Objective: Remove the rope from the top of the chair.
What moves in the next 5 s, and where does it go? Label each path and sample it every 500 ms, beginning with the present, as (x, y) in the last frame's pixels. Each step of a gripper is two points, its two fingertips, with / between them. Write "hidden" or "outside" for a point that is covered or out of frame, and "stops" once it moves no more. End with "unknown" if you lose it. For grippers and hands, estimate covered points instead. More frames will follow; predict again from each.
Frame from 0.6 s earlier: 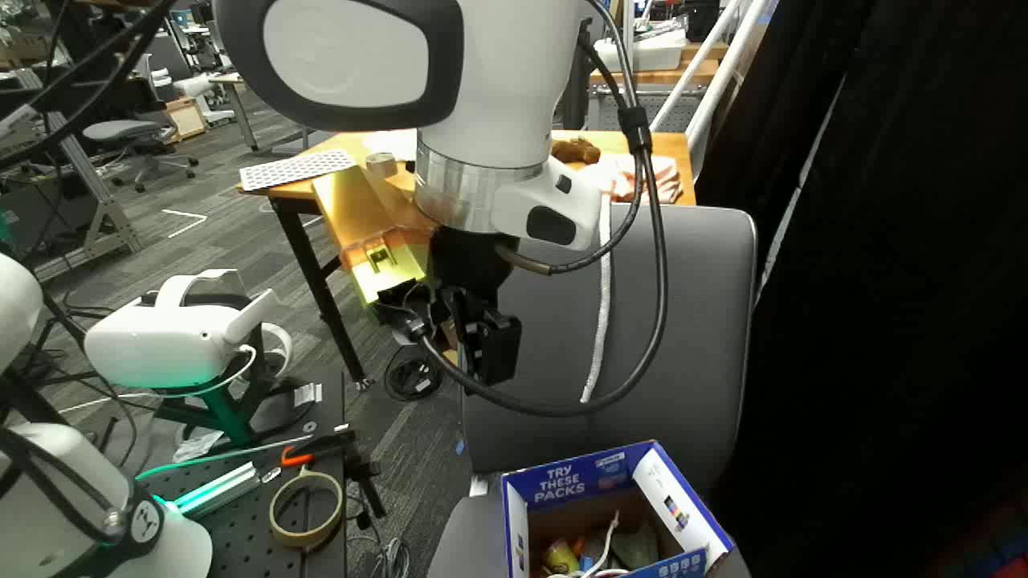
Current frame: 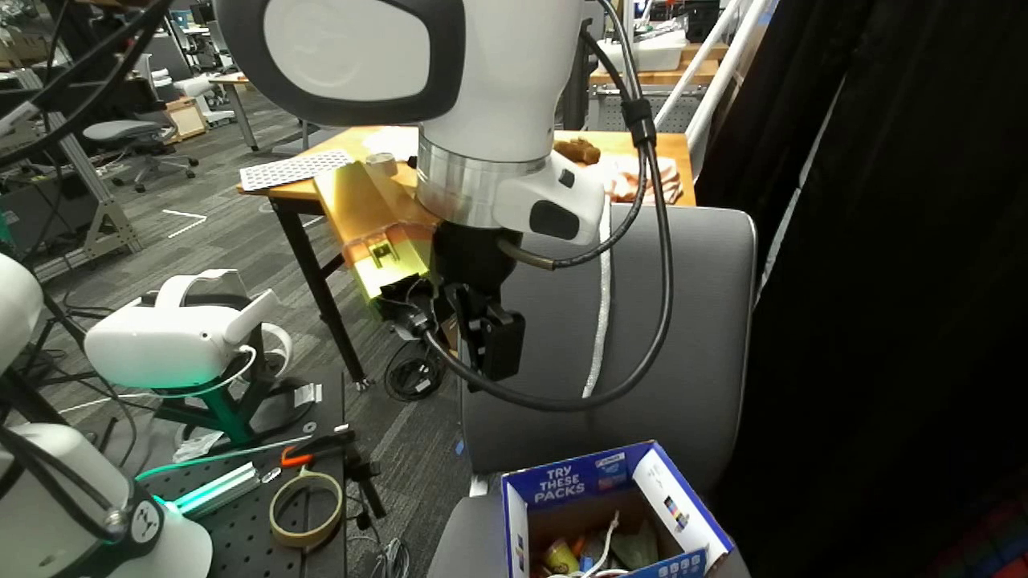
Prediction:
white rope: (602, 300) (602, 300) (602, 300) (602, 300) (601, 300) (601, 305) (616, 310) (648, 277) (632, 302) (590, 363) (548, 424)
gripper: (478, 388)/(440, 326) (509, 357)/(458, 307) (573, 272)/(506, 252) (626, 215)/(559, 218) (642, 222)/(585, 230) (629, 243)/(590, 248) (620, 250)/(612, 251) (645, 233)/(643, 234) (608, 217)/(606, 218) (575, 340)/(573, 339) (549, 381)/(548, 380)

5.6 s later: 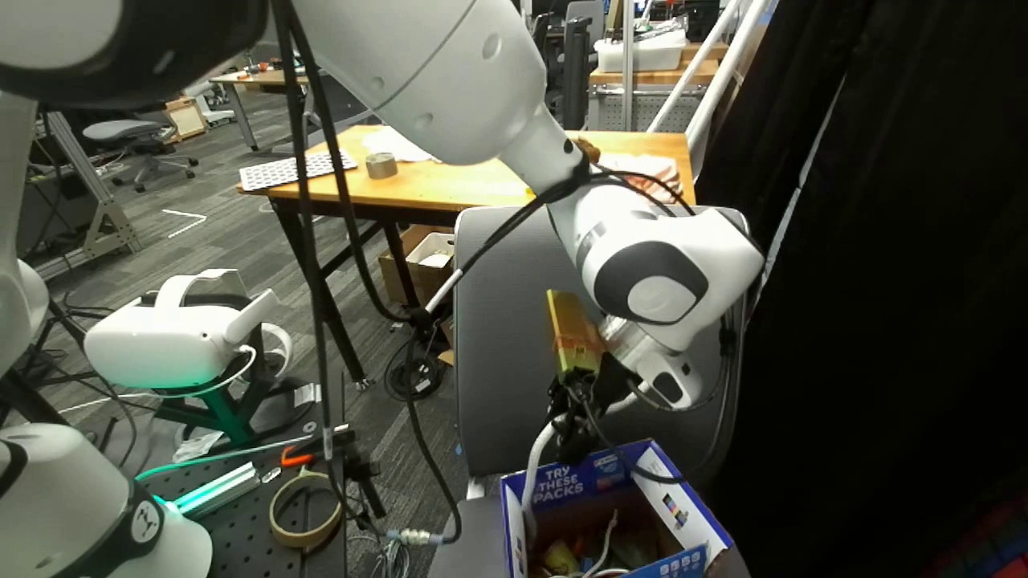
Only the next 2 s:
white rope: (532, 477) (519, 512) (520, 515) (527, 515) (535, 514)
gripper: (543, 439)/(543, 437) (521, 490)/(521, 487) (522, 491)/(524, 485) (523, 491)/(524, 485) (518, 499)/(531, 468)

